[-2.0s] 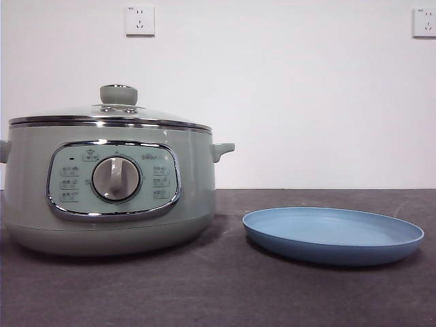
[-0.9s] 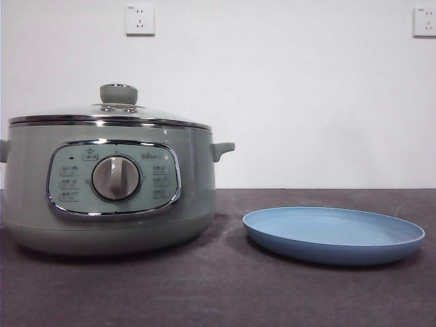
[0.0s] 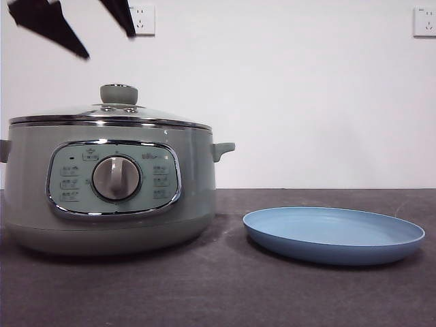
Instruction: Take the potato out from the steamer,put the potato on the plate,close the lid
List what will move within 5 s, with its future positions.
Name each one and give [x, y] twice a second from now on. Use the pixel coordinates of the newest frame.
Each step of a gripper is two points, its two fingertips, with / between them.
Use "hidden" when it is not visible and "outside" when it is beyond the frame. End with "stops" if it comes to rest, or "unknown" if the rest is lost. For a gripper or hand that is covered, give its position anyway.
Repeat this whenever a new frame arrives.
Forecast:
glass lid with knob: [112, 112] [112, 112] [112, 112] [110, 108] [95, 33] hidden hidden hidden hidden hidden hidden
orange-brown potato: hidden hidden hidden hidden hidden hidden hidden hidden [132, 123] hidden [317, 41]
left gripper: [87, 57]/[132, 36] [100, 106]/[149, 99] [107, 102]/[139, 102] [104, 97]/[136, 96] [93, 18]/[120, 16] outside outside outside outside outside outside
right gripper: outside outside outside outside outside outside [127, 7]/[187, 37] [103, 160]/[156, 168] [118, 113]/[153, 109] outside [300, 30]/[342, 28]

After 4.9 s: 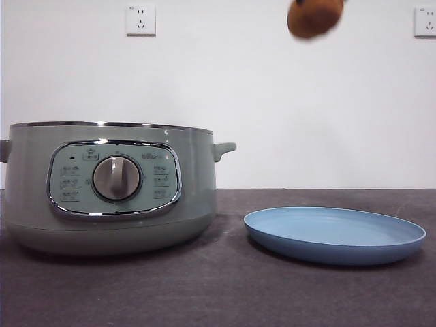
glass lid with knob: hidden hidden hidden hidden hidden [106, 67] [109, 98] [113, 109] [112, 112] stops
orange-brown potato: [315, 16] [322, 142] [329, 209] [333, 218] stops
left gripper: outside outside outside outside outside [104, 44]/[134, 48] [106, 82]/[135, 82] [110, 97]/[139, 96] [109, 101]/[139, 101] [102, 104]/[139, 104] outside
right gripper: [299, 3]/[341, 1] [305, 136]/[344, 130] [312, 206]/[350, 196] [312, 212]/[357, 205] [324, 72]/[364, 81] [342, 21]/[384, 35] [344, 22]/[385, 36] [344, 22]/[386, 36] [344, 22]/[386, 36] [344, 22]/[386, 36] [327, 11]/[364, 29]

